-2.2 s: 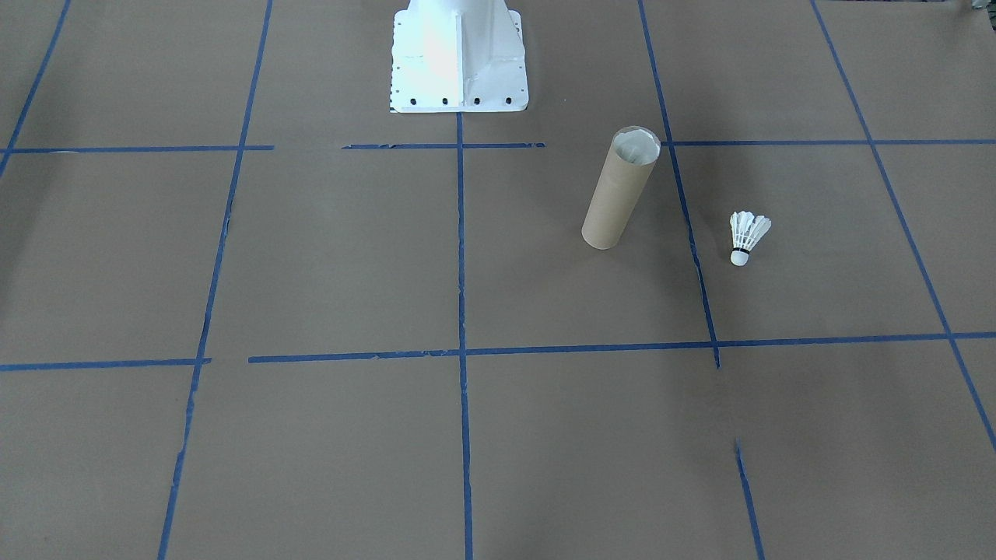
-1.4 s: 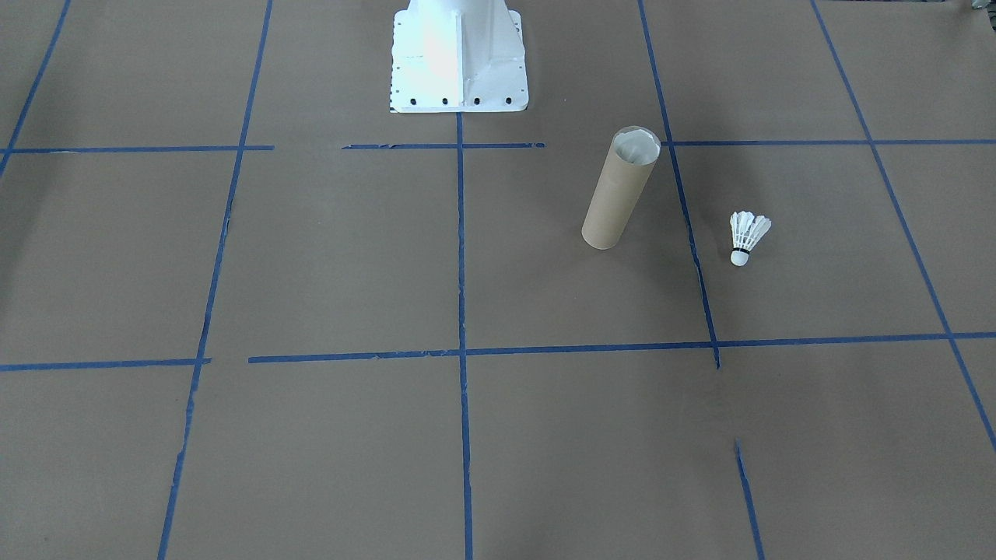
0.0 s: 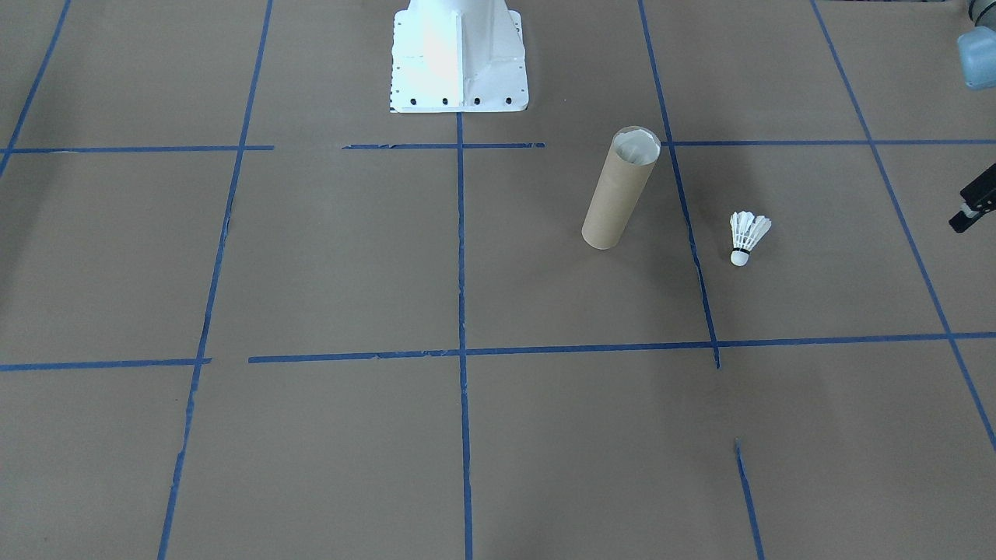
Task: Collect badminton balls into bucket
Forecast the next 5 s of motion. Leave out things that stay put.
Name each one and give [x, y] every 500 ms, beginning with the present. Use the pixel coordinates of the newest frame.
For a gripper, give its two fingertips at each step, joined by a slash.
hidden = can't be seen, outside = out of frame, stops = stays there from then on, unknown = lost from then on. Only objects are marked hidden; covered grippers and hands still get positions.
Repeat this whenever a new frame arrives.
white feather shuttlecock: [747, 235] [747, 235] [747, 235] [747, 235] [747, 235] [747, 235] [747, 235] [747, 235] [746, 232] [745, 226] [743, 207]
black two-finger gripper: [956, 227]/[960, 218] [888, 221]/[893, 212] [820, 216]/[826, 206] [794, 220]/[796, 208] [778, 228]/[774, 212] [767, 232]/[762, 215] [760, 236]/[756, 217] [756, 238]/[755, 221] [753, 236]/[754, 222] [748, 227]/[751, 216] [742, 206]/[748, 198]

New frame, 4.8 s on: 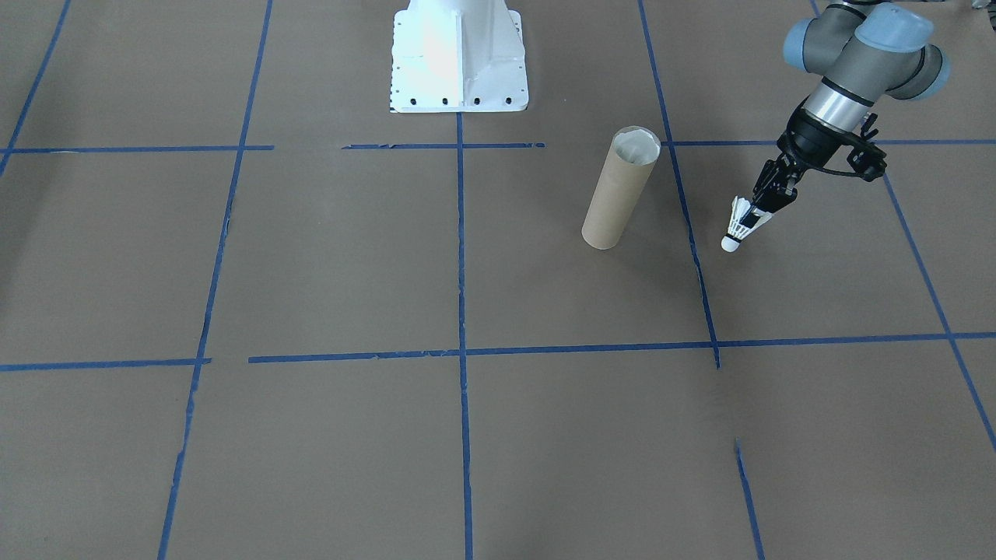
white feather shuttlecock: [744, 222] [742, 189] [755, 157] [749, 129] [721, 116] [696, 118] [670, 121] [654, 130] [644, 138] [637, 144] [634, 147]
black two-finger gripper: [745, 222]/[750, 213] [739, 187]/[746, 179] [749, 152]/[757, 145] [737, 124]/[746, 117] [704, 113]/[715, 106] [678, 117]/[689, 109] [651, 122]/[664, 113] [637, 132]/[649, 121] [627, 139]/[643, 125] [616, 142]/[639, 127] [651, 137]/[698, 121]

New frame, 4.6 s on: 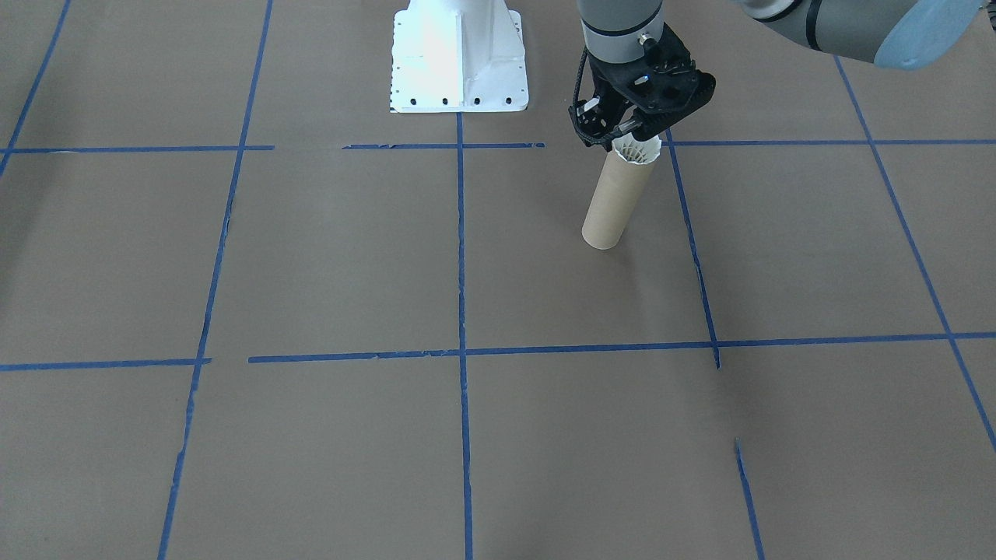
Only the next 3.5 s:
black two-finger gripper: [613, 143]/[638, 128] [665, 135]/[720, 119] [711, 128]/[795, 110] outside outside outside outside outside

